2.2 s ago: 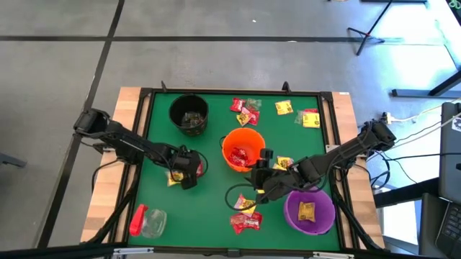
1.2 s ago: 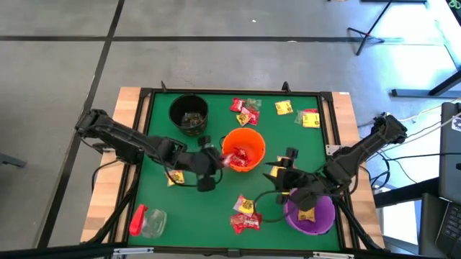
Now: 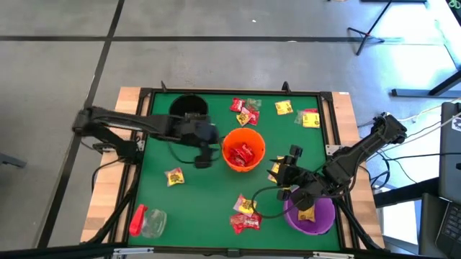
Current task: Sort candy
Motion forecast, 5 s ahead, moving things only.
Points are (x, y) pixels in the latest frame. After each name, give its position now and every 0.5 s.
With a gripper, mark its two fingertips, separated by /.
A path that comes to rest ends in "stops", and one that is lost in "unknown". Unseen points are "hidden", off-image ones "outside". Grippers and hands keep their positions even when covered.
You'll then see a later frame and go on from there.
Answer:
yellow candy packet: (174, 176) hidden hidden hidden (212, 173) (225, 174) (234, 175) (235, 176) (236, 176) (264, 199) (296, 210)
robot's left gripper: (220, 139)/(220, 150) (180, 170)/(182, 179) (170, 177)/(173, 186) (175, 176)/(176, 183) (191, 177)/(191, 177) (224, 179)/(224, 179) (232, 178)/(232, 178) (233, 181)/(233, 181) (231, 185)/(230, 189) (226, 174)/(225, 184) (229, 170)/(229, 180)
robot's right gripper: (267, 170)/(270, 161) (267, 169)/(270, 159) (266, 170)/(269, 161) (266, 171)/(269, 162) (264, 170)/(267, 161) (248, 181)/(249, 171) (235, 182)/(235, 171) (234, 181)/(233, 173) (234, 178)/(234, 177) (261, 197)/(261, 196) (305, 207)/(305, 206)

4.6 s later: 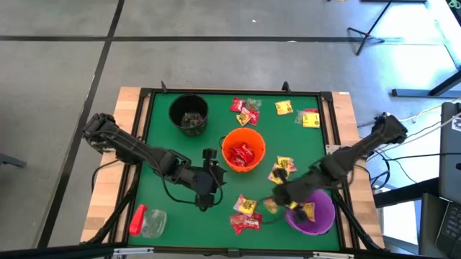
yellow candy packet: (272, 205) (303, 211) stops
pink candy in clear wrapper: (237, 219) (237, 219) (237, 219) (237, 219) (237, 219) (237, 219) (237, 219) (236, 219) (235, 219) (235, 219) (229, 205)
robot's left gripper: (226, 173)/(225, 183) (230, 170)/(230, 180) (231, 172)/(231, 182) (232, 171)/(231, 180) (232, 170)/(232, 180) (230, 170)/(230, 179) (217, 169)/(217, 178) (209, 174)/(210, 184) (205, 182)/(205, 192) (204, 178)/(204, 187) (204, 178)/(204, 187)
robot's right gripper: (271, 205)/(271, 204) (306, 205)/(306, 204) (305, 205)/(305, 202) (305, 207)/(305, 197) (298, 198)/(298, 188) (257, 186)/(257, 175) (248, 218)/(245, 208) (241, 227)/(239, 217) (240, 224)/(238, 214) (240, 219)/(239, 214) (236, 210)/(236, 210)

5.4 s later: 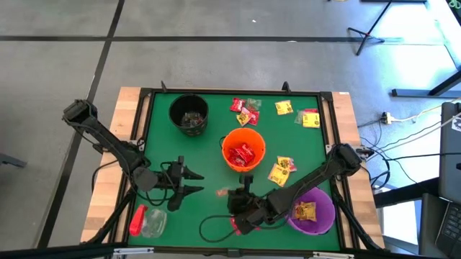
pink candy in clear wrapper: (223, 192) (218, 189) (215, 191) (215, 192) (215, 193) (213, 176) (196, 124) (189, 110) (192, 117) stops
robot's left gripper: (204, 180)/(203, 189) (205, 184)/(204, 194) (211, 187)/(210, 196) (211, 187)/(210, 193) (210, 196)/(210, 196) (211, 183)/(211, 183) (189, 120)/(189, 120) (186, 115)/(186, 115) (188, 118)/(190, 121) (194, 120)/(196, 127) (194, 154)/(193, 164)
robot's right gripper: (229, 193)/(229, 193) (225, 188)/(225, 188) (220, 190)/(220, 190) (219, 191)/(219, 191) (218, 191)/(218, 191) (228, 204)/(229, 195) (243, 200)/(246, 190) (244, 200)/(247, 190) (244, 200)/(247, 190) (250, 220)/(250, 209) (256, 234)/(255, 225)

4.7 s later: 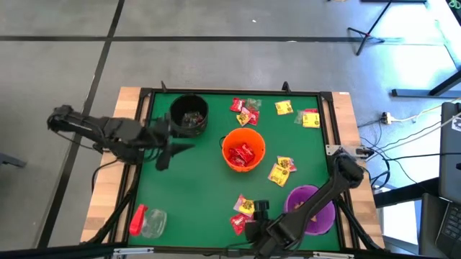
red candy packet: (252, 221) (252, 221) (252, 220) (252, 217) (251, 203) (244, 173) (238, 150) (238, 153) stops
robot's left gripper: (194, 136)/(194, 144) (199, 164)/(198, 173) (206, 173)/(206, 183) (206, 174)/(205, 183) (206, 174)/(205, 183) (206, 174)/(205, 183) (206, 174)/(205, 183) (206, 174)/(205, 184) (205, 168)/(206, 177) stops
robot's right gripper: (253, 230)/(253, 220) (254, 235)/(253, 226) (253, 231)/(252, 221) (254, 223)/(254, 223) (254, 218)/(254, 218) (243, 180)/(243, 179) (240, 155)/(240, 153) (247, 154)/(248, 150) (256, 189)/(255, 184) (251, 220)/(250, 216) (246, 209)/(247, 199)

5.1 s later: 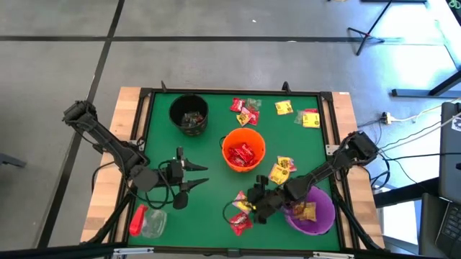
yellow candy packet: (243, 202) (243, 202) (243, 207) (259, 210) (289, 209) (302, 211) hidden hidden hidden (297, 209) hidden
red candy packet: (240, 223) (240, 223) (240, 223) (240, 223) (240, 223) (240, 223) (240, 223) (240, 223) (240, 220) (239, 218) (241, 207)
robot's right gripper: (246, 206)/(247, 195) (247, 204)/(248, 197) (245, 204)/(246, 202) (257, 217)/(257, 216) (300, 208)/(301, 206) (305, 212)/(307, 204) (266, 233)/(263, 221) (242, 230)/(241, 220) (242, 226)/(241, 217) (242, 220)/(242, 217) (239, 219)/(239, 218)

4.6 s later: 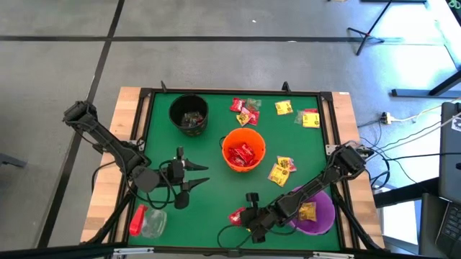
red candy packet: (244, 153) (244, 153) (244, 153) hidden hidden (244, 152) (242, 154) (238, 163) (235, 170) stops
red candy packet: (238, 156) (238, 156) (238, 156) (238, 156) (238, 156) (238, 156) (237, 158) (232, 168) (229, 174) stops
red candy packet: (239, 217) (242, 205) (242, 190) (238, 168) (236, 154) (239, 153) (237, 156) (232, 165) (230, 172) stops
orange bucket: (243, 150) (243, 150) (243, 150) (243, 150) (243, 150) (243, 149) (242, 152) (237, 162) (234, 168) stops
robot's left gripper: (208, 169)/(209, 178) (208, 169)/(209, 178) (208, 169)/(209, 178) (208, 170)/(209, 178) (213, 175)/(214, 184) (206, 175)/(206, 184) (204, 170)/(205, 179) (204, 169)/(205, 178) (200, 164)/(202, 174) (200, 166)/(202, 175) (204, 162)/(205, 171)
robot's right gripper: (242, 220)/(242, 219) (240, 218)/(240, 218) (246, 190)/(246, 190) (246, 150)/(247, 149) (244, 169)/(246, 159) (242, 171)/(243, 161) (239, 171)/(239, 170) (233, 180)/(233, 179) (232, 190)/(232, 186) (242, 210)/(239, 201) (270, 192)/(269, 183)

